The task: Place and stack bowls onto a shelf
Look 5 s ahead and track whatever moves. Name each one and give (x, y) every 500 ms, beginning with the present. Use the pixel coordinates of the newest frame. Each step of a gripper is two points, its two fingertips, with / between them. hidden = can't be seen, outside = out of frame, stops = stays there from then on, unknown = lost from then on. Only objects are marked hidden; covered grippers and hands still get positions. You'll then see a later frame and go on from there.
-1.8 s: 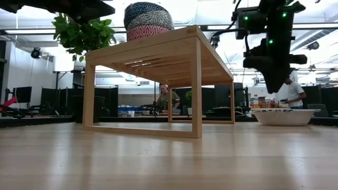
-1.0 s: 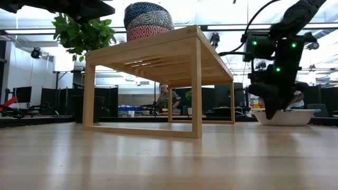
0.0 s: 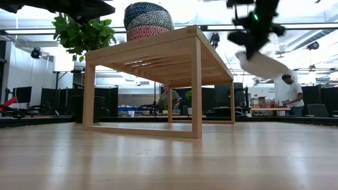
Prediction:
white bowl: (262, 65) (224, 46) (192, 33) hidden hidden hidden hidden hidden hidden hidden hidden
robot's right gripper: (247, 59)/(247, 59) (198, 22)/(198, 22) (189, 33)/(190, 33) (182, 31)/(184, 32) (179, 24)/(183, 27) (175, 7)/(178, 12) outside/(203, 8) (265, 6)/(272, 15) outside outside outside

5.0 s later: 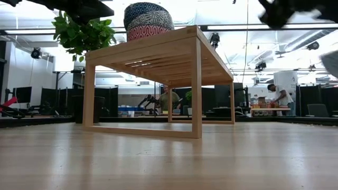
teal patterned bowl: (335, 63) (251, 13) (199, 6) (155, 1) (152, 4) (151, 7) (149, 10) stops
robot's left gripper: (114, 12)/(114, 12) (114, 12)/(114, 12) (105, 1)/(105, 1) (100, 3)/(100, 3) (100, 3)/(100, 3) (100, 3)/(100, 3) (100, 3)/(100, 3) (100, 3)/(100, 3) (101, 5)/(101, 5) stops
robot's right gripper: outside outside outside outside outside outside outside outside/(169, 0) (170, 2)/(170, 2) outside/(169, 1) outside

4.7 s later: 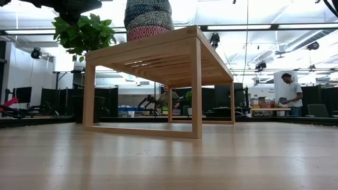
robot's left gripper: (101, 5)/(101, 5) (103, 8)/(103, 8) (103, 9)/(103, 9) (103, 9)/(103, 9) (104, 12)/(104, 12) (112, 17)/(112, 17) (119, 19)/(119, 19) (123, 16)/(123, 16) (123, 14)/(123, 14) (123, 12)/(123, 12) (112, 13)/(112, 13)
robot's right gripper: outside/(170, 1) outside outside outside outside (182, 4)/(182, 4) (180, 16)/(180, 16) (176, 20)/(176, 20) (174, 22)/(174, 22) (174, 22)/(174, 22) (183, 18)/(183, 18)

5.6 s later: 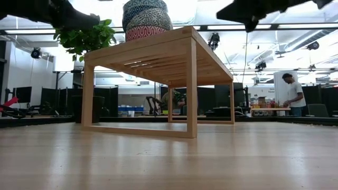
robot's left gripper: (99, 21)/(99, 21) (87, 19)/(87, 19) (83, 37)/(83, 37) (68, 27)/(68, 27) (73, 37)/(73, 37) (74, 46)/(74, 46) stops
robot's right gripper: (216, 15)/(216, 15) (235, 11)/(235, 11) (250, 15)/(250, 15) (262, 29)/(262, 29) (265, 39)/(265, 39) (264, 49)/(264, 49) stops

